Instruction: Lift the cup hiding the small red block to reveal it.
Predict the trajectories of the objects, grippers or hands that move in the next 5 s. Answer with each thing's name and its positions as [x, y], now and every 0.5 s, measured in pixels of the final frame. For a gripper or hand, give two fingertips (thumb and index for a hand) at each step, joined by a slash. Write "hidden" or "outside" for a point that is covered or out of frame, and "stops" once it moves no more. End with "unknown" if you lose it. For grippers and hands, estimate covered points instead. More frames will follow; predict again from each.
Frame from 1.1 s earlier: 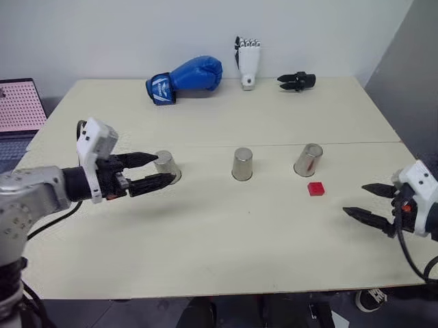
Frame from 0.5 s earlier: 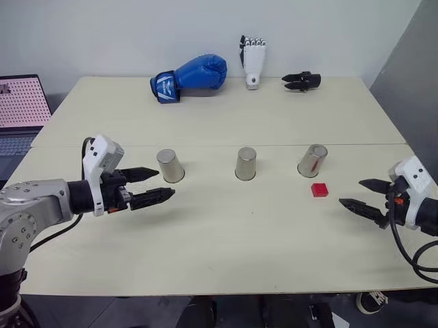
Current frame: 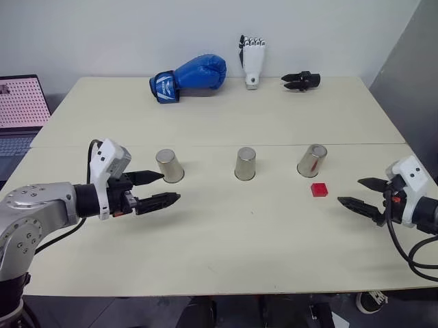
steel cup: [312, 161] [318, 168] [318, 167] [295, 151] [269, 159] [254, 164] [254, 164] [252, 163] [250, 162] [255, 158] [263, 153]
steel cup: [246, 163] [246, 163] [245, 163] [258, 163] [294, 161] [315, 161] stops
left gripper: [164, 176]/[181, 195] [166, 175]/[182, 195] [167, 174]/[183, 194] [168, 173]/[183, 193] [168, 172]/[183, 193] [169, 175]/[185, 196] [173, 187]/[190, 211] [173, 188]/[193, 211] [176, 189]/[197, 211] [179, 187]/[200, 209] [180, 186]/[200, 208]
right gripper: [357, 181]/[337, 198] [357, 181]/[336, 198] [356, 181]/[336, 198] [356, 181]/[336, 198] [355, 180]/[335, 197] [345, 180]/[326, 198] [305, 184]/[288, 202] [282, 169]/[263, 185] [261, 158]/[243, 173] [263, 157]/[245, 168] [273, 159]/[256, 168]
hand on the right: outside [348, 154]/[332, 152] [328, 171]/[304, 171] [318, 148]/[303, 145] [339, 138]/[329, 138] [387, 137]/[383, 135] outside outside outside outside outside
hand on the left: outside outside outside [286, 159]/[269, 171] [366, 167]/[355, 176] outside outside outside outside outside outside

